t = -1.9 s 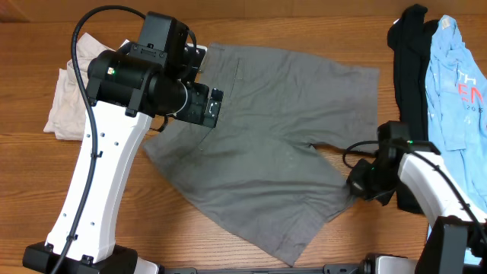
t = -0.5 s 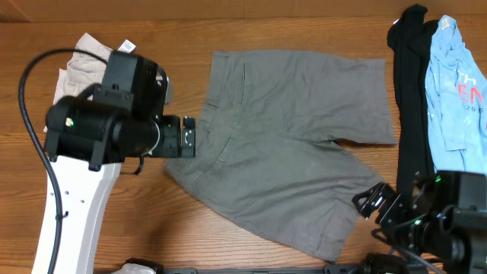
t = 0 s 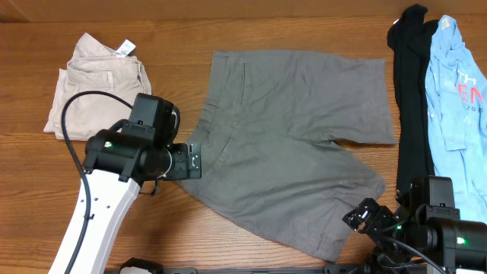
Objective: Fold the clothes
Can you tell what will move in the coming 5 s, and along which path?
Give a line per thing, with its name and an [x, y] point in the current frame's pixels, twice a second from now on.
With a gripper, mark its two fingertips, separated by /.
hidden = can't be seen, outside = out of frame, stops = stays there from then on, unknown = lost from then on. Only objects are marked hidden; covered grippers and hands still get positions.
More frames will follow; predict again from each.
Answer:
grey shorts: [283, 145] [283, 145] [283, 145] [283, 145] [283, 145] [284, 145] [285, 143] [284, 143] [276, 145] [267, 138] [269, 129]
robot's left gripper: [157, 168]/[198, 165] [162, 161]/[202, 158] [166, 165]/[205, 161] [173, 181]/[199, 172] [180, 174]/[189, 168] [184, 168]/[184, 167] [185, 163]/[186, 163] [184, 169]/[185, 169] [170, 159]/[171, 159] [155, 152]/[155, 152] [166, 111]/[166, 110]
robot's right gripper: [344, 219]/[374, 249] [338, 200]/[370, 221] [309, 203]/[344, 226] [312, 213]/[343, 238] [312, 213]/[342, 238] [323, 231]/[340, 254] [308, 245]/[309, 246] [334, 226]/[334, 226] [357, 208]/[357, 208] [366, 196]/[366, 196] [363, 127]/[363, 127]

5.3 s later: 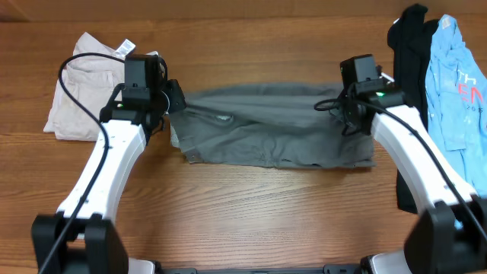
grey shorts: [272, 126] [271, 126] [271, 126] [271, 125] [273, 124] [277, 124] [281, 123] [276, 132] [236, 139] [244, 143] [259, 147]
robot's left gripper: [167, 94]/[178, 90] [156, 95]/[190, 86] [157, 117]/[192, 109] [158, 117]/[193, 110] [158, 117]/[193, 110] [170, 134]/[201, 128] [198, 120]/[209, 118] [199, 131]/[200, 131] [168, 111]/[169, 111] [189, 113]/[189, 113] [257, 129]/[257, 129]
robot's right gripper: [350, 113]/[350, 113] [325, 104]/[358, 119] [327, 114]/[346, 121] [337, 104]/[338, 104] [328, 100]/[358, 118] [322, 122]/[354, 138] [322, 122]/[353, 138] [315, 123]/[340, 139] [307, 135]/[307, 135] [296, 160]/[296, 160] [296, 160]/[296, 160]

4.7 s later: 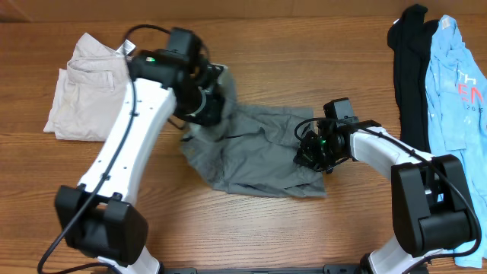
grey shorts: [250, 145] [267, 148] [271, 150] [271, 151] [272, 151] [255, 132] [232, 109] [224, 105] [216, 102] stops
robot's left gripper: [221, 120]/[222, 120] [275, 129]/[275, 129] [285, 136]/[294, 137] [268, 155]/[285, 159] [304, 171]/[314, 176] [297, 174]/[320, 187] [241, 121]/[257, 148] [244, 117]/[271, 136] [228, 106]/[256, 117] [238, 84]/[267, 98] [237, 92]/[264, 105]
robot's right gripper: [296, 160]/[296, 160] [296, 160]/[296, 160] [315, 124]/[324, 134] [368, 112]/[381, 130] [369, 114]/[382, 131] [370, 116]/[384, 133] [371, 115]/[386, 133] [371, 114]/[386, 133] [372, 114]/[388, 132] [371, 117]/[389, 136] [371, 118]/[390, 137]

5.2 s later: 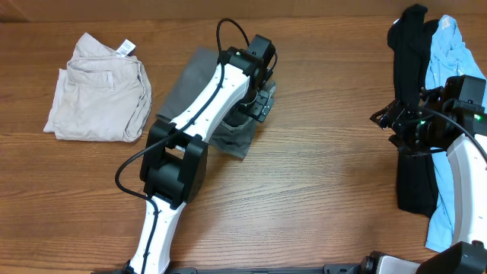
grey shorts: [215, 101] [215, 101] [216, 100] [215, 104] [199, 65] [106, 59] [63, 61] [86, 72] [97, 79] [102, 82] [101, 81]
robot's left gripper: [234, 103]/[261, 116] [234, 112]/[259, 124] [243, 113]/[250, 116] [242, 107]/[244, 108] [200, 49]/[203, 50] [92, 23]/[96, 24] [11, 36]/[15, 35] [97, 69]/[119, 67] [132, 61]/[165, 58] [108, 73]/[110, 73] [130, 110]/[130, 110]
robot's right gripper: [371, 118]/[390, 138] [371, 119]/[390, 138] [371, 119]/[390, 138] [371, 119]/[390, 138] [371, 119]/[390, 138] [369, 124]/[388, 143] [368, 128]/[386, 149] stops

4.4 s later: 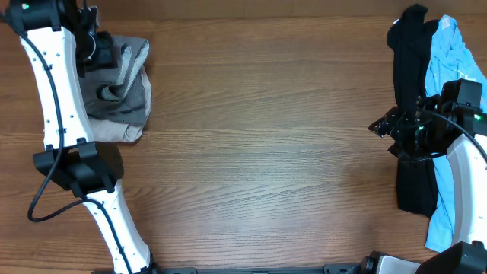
robot's left gripper: [98, 69]/[117, 65] [124, 105]/[124, 105] [126, 92]/[130, 91] [102, 52]/[142, 44] stops
robot's right gripper: [369, 128]/[389, 148] [369, 129]/[389, 149] [369, 120]/[396, 142] [384, 82]/[423, 97] [377, 110]/[419, 119] [367, 102]/[413, 97] [348, 147]/[396, 124] [337, 154]/[381, 136] [344, 155]/[388, 145] [340, 159]/[380, 150] [340, 159]/[380, 150]

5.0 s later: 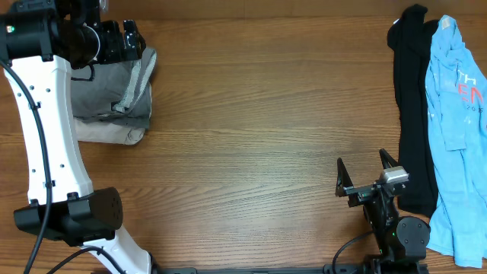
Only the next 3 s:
robot's left gripper: [105, 52]/[145, 44] [92, 53]/[138, 47] [114, 146]/[158, 145] [153, 146]/[192, 162] [151, 157]/[190, 169] stops

